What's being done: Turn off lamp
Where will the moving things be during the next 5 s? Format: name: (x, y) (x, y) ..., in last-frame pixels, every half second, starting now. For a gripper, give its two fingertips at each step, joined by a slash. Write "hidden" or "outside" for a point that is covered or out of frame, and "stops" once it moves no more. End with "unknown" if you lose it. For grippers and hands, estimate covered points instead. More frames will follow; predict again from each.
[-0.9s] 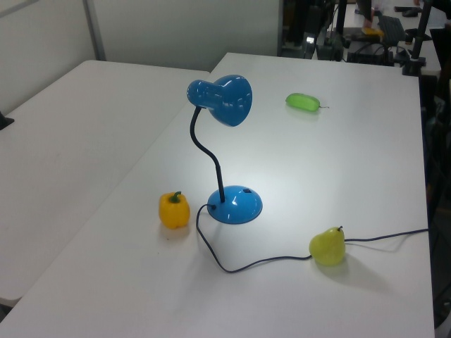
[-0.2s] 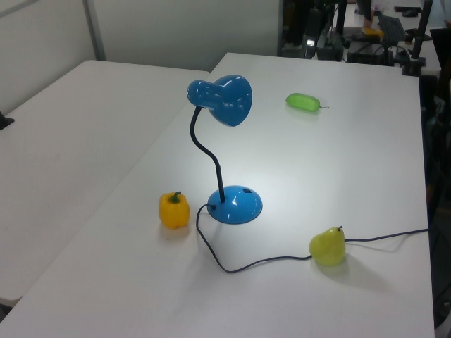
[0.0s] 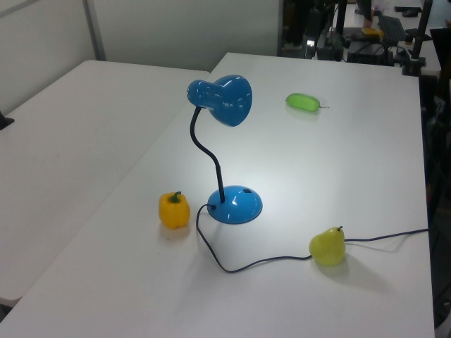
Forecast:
gripper: (320, 47)/(310, 56) (315, 56)/(312, 58) (315, 76)/(315, 76) (301, 135)/(301, 135) (277, 161)/(276, 161) (261, 176)/(261, 176) (252, 186)/(252, 186) (248, 189)/(248, 189) (243, 190)/(243, 190) stops

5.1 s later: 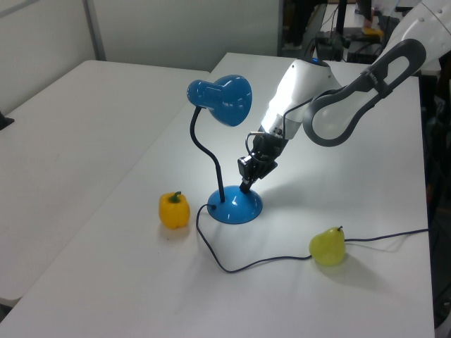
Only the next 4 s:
gripper: (243, 191)/(243, 191) (244, 190)/(244, 190) (246, 190)/(246, 190) (247, 190)/(247, 190) (252, 190)/(252, 190) (262, 193)/(261, 193) (289, 174)/(285, 176) (312, 122)/(297, 134) (337, 58)/(318, 67)

